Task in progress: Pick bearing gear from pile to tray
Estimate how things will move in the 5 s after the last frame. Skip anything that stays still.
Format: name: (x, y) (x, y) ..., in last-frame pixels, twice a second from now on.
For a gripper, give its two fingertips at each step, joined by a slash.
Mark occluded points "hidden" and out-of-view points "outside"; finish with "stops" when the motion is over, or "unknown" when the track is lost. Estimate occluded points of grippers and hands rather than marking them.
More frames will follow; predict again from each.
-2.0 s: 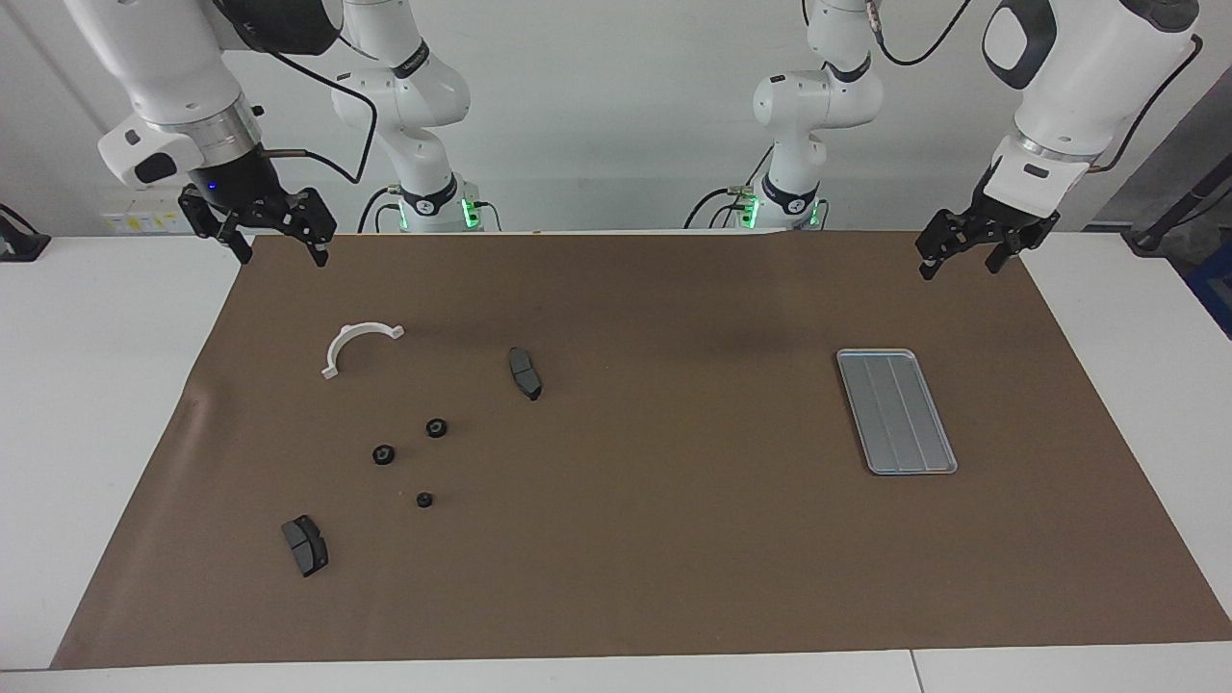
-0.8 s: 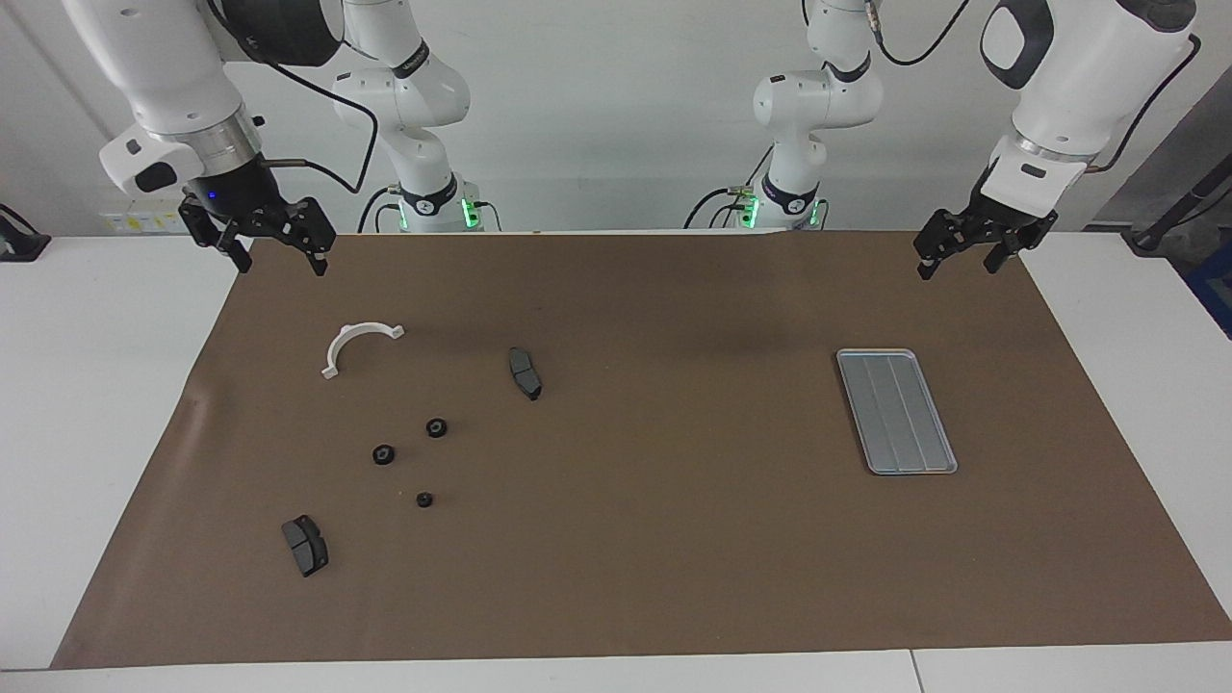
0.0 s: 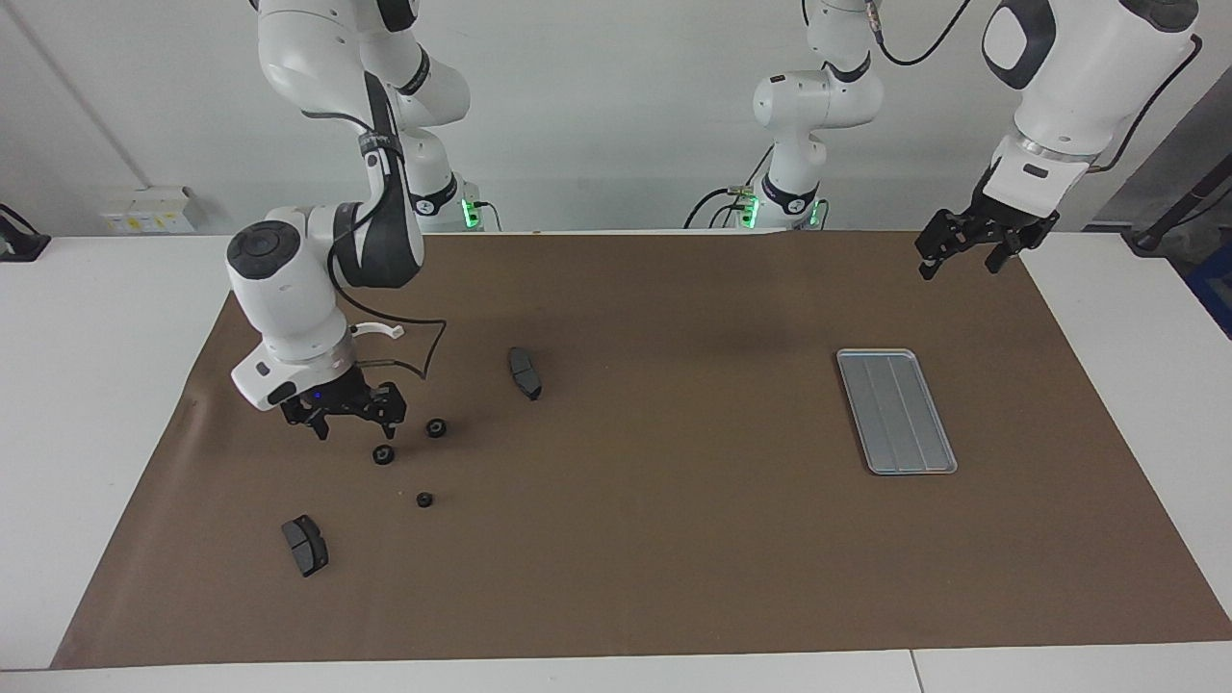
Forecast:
black bearing gear: (383, 454) (383, 454) (383, 454) (383, 454) (383, 454) (382, 453) (397, 440) (512, 417) (639, 409) (663, 413) (650, 419)
robot's right gripper: (317, 426)/(380, 426) (342, 459)/(400, 458) (347, 468)/(403, 464) (354, 463)/(409, 458) (363, 464)/(402, 460) (371, 464)/(392, 462) (364, 449)/(386, 448) (488, 420)/(510, 423) (626, 409)/(646, 413) (649, 421)/(668, 425) (629, 422)/(662, 429)

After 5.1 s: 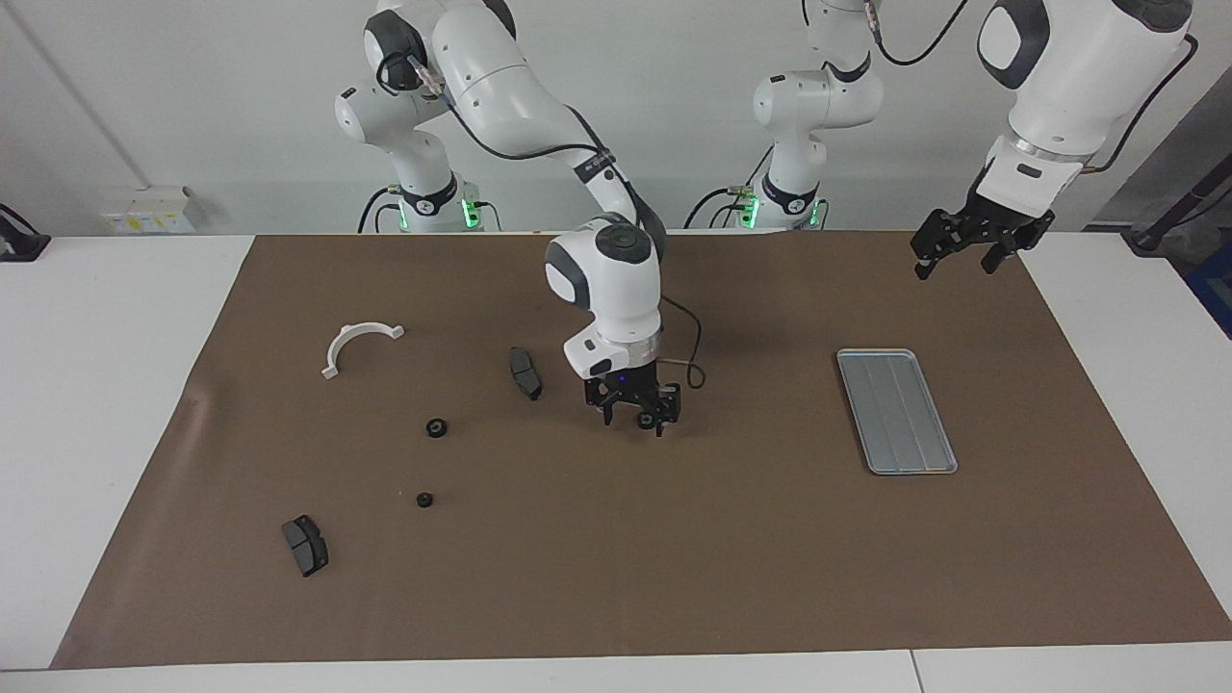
small black bearing gear: (424, 500) (424, 500) (424, 500) (424, 500) (424, 500) (424, 500) (424, 500) (424, 500) (431, 483) (442, 455) (457, 449)
robot's left gripper: (926, 274)/(988, 267) (922, 274)/(984, 267) (871, 280)/(934, 275) (736, 333)/(795, 328) (662, 377)/(718, 376) (633, 418)/(686, 418) (628, 416)/(678, 417) (624, 410)/(668, 413) (629, 412)/(663, 414) stops
robot's right gripper: (618, 424)/(660, 433) (482, 455)/(541, 464) (379, 487)/(441, 484) (396, 494)/(454, 489) (406, 499)/(438, 496) (403, 500)/(436, 498) (408, 500)/(436, 499) (415, 501)/(429, 500) (415, 499)/(429, 498) (423, 456)/(438, 457) (447, 448)/(462, 450)

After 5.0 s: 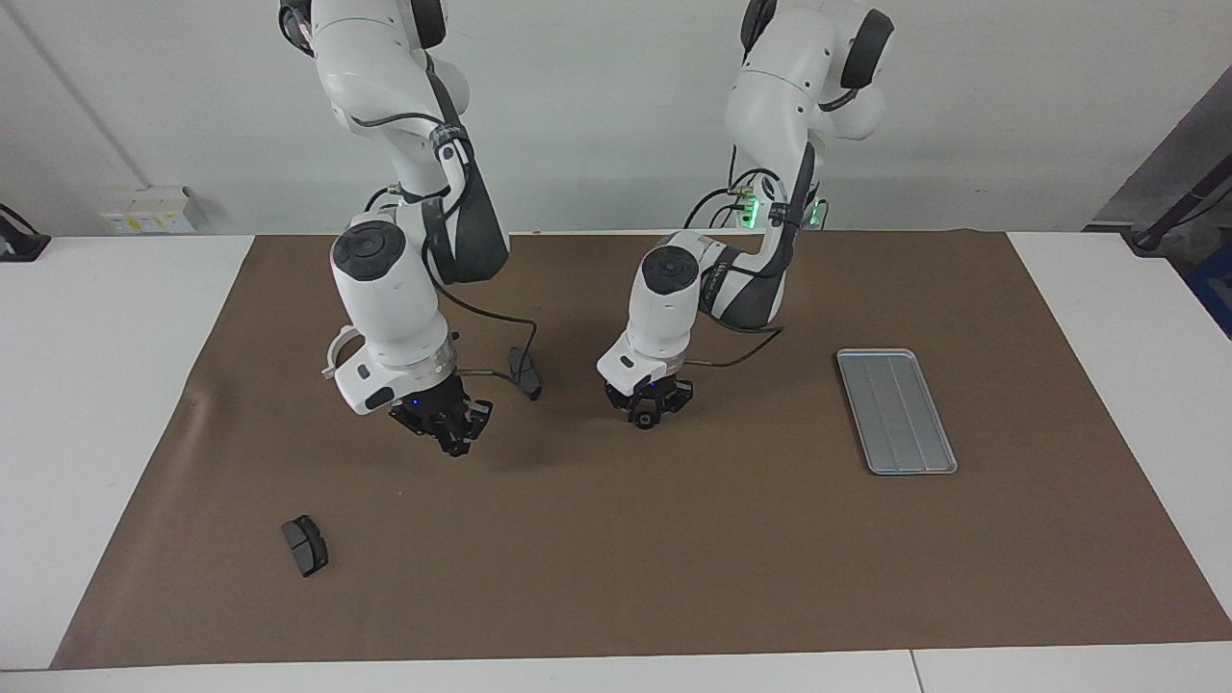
black bearing gear: (647, 420) (647, 420) (735, 440) (874, 438) (922, 425) (911, 426) stops
small black bearing gear: (458, 449) (460, 449) (517, 434) (608, 419) (641, 418) stops
robot's left gripper: (630, 417)/(655, 419) (635, 417)/(654, 418) (693, 440)/(713, 439) (872, 440)/(893, 440) (909, 421)/(929, 422) (885, 412)/(934, 415) (815, 422)/(863, 422) (701, 414)/(746, 411) (652, 421)/(694, 420) (639, 424)/(679, 424) (631, 429)/(669, 430)
robot's right gripper: (447, 448)/(462, 450) (452, 447)/(467, 449) (506, 432)/(520, 434) (608, 414)/(621, 417) (633, 420)/(647, 423) (581, 416)/(631, 429) (432, 424)/(494, 427) (407, 439)/(463, 430) (413, 436)/(464, 426) (418, 435)/(454, 428) (420, 432)/(453, 426)

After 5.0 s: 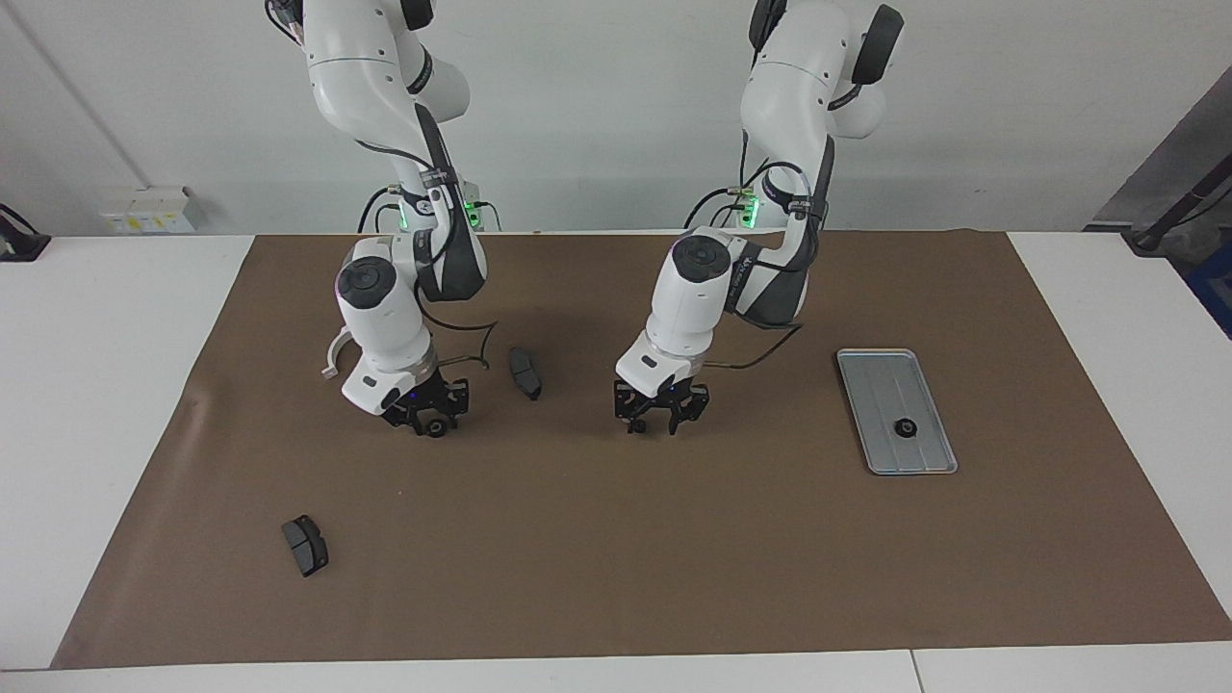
small black bearing gear: (639, 425) (639, 425) (639, 425) (639, 425) (639, 425) (639, 425) (639, 425) (646, 431) (762, 441) (848, 427) (874, 399)
black bearing gear: (437, 427) (437, 427) (437, 427) (437, 427) (438, 427) (441, 426) (455, 420) (482, 416) (531, 409) (595, 406) (648, 409)
robot's left gripper: (630, 429)/(668, 430) (639, 438)/(674, 439) (645, 456)/(680, 456) (618, 429)/(652, 429) (622, 424)/(652, 424) (624, 424)/(650, 424) (629, 425)/(645, 425) (633, 427)/(647, 427) (732, 453)/(746, 451) (859, 429)/(873, 427) (871, 398)/(884, 397)
robot's right gripper: (420, 432)/(453, 426) (421, 432)/(452, 426) (427, 431)/(447, 427) (430, 430)/(449, 427) (430, 430)/(449, 427) (432, 430)/(452, 427) (444, 421)/(464, 420) (465, 419)/(486, 420) (505, 412)/(526, 413) (592, 403)/(612, 405) (641, 411)/(659, 413)

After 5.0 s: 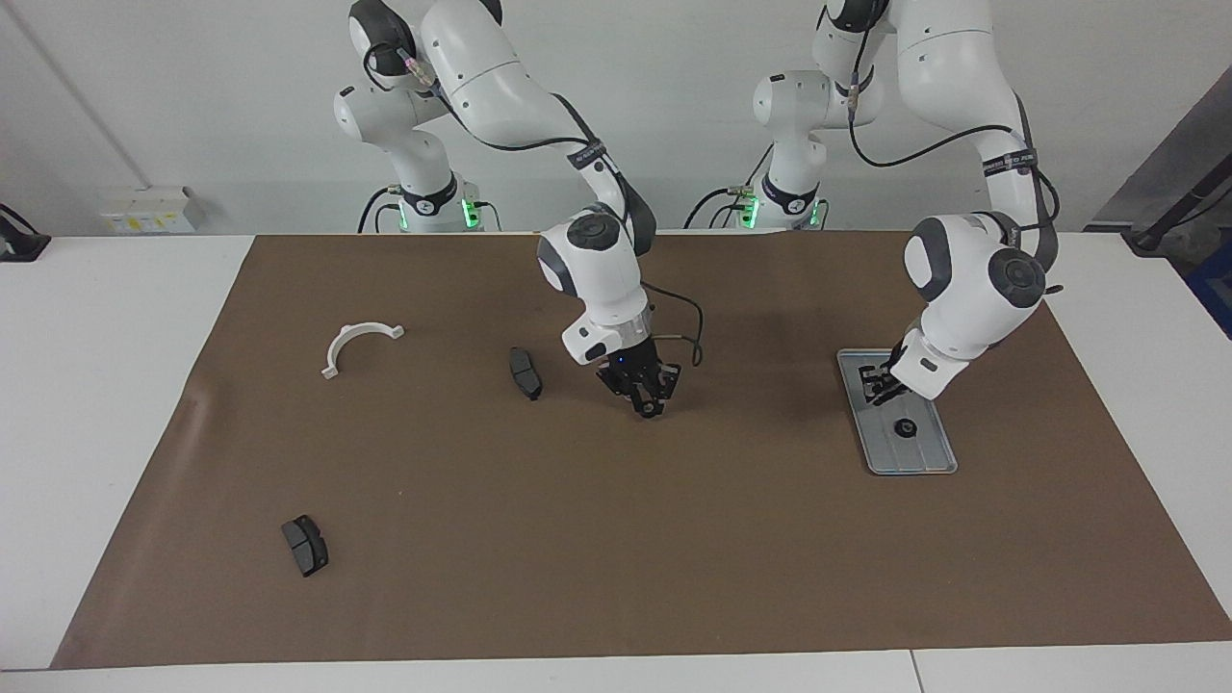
robot's left gripper: (872, 399)/(885, 398) (858, 394)/(898, 391) (822, 406)/(859, 405) (712, 410)/(750, 411) (657, 422)/(694, 425) (632, 414)/(668, 417) (628, 409)/(660, 412) stops
robot's right gripper: (641, 410)/(659, 412) (614, 414)/(659, 420) (487, 423)/(544, 431) (353, 409)/(416, 416) (270, 322)/(338, 330) (243, 268)/(312, 277) (246, 262)/(316, 268) (252, 252)/(320, 257) stops

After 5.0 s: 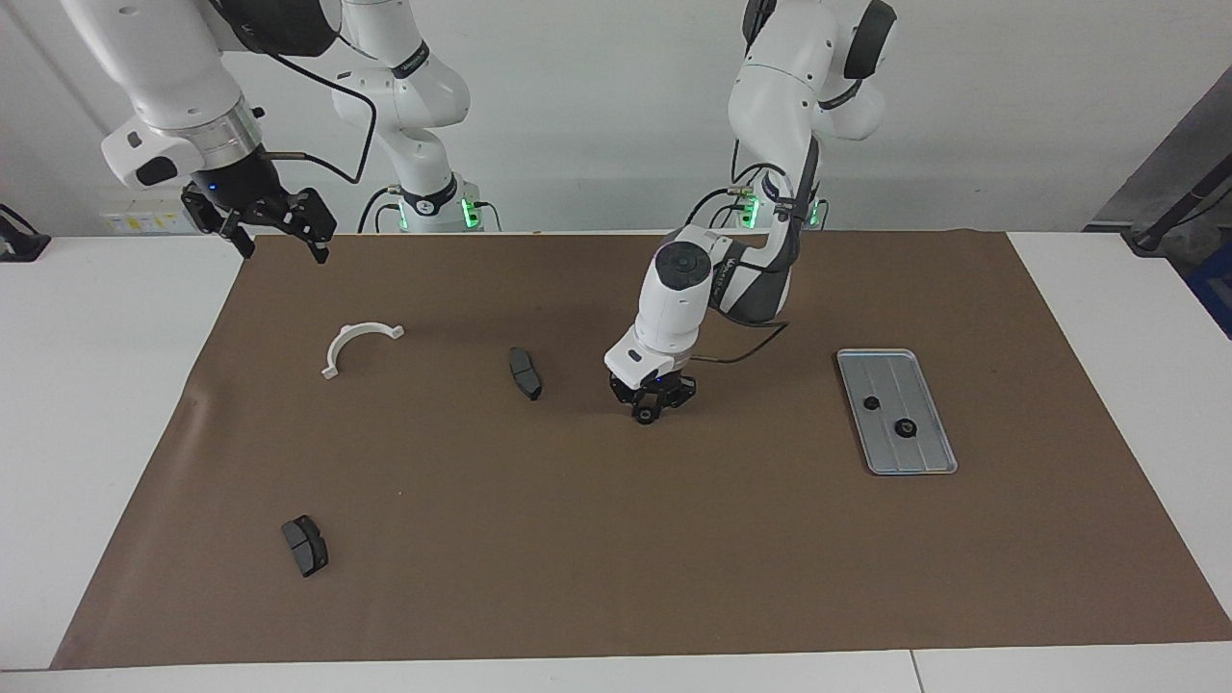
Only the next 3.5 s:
black bearing gear: (645, 414) (752, 437) (865, 421) (889, 399) stops
robot's left gripper: (635, 412)/(654, 413) (720, 436)/(740, 434) (865, 414)/(885, 414) (886, 393)/(905, 396) (888, 386)/(920, 391) (926, 360)/(986, 371) (957, 282)/(1024, 288) (953, 265)/(1019, 271)

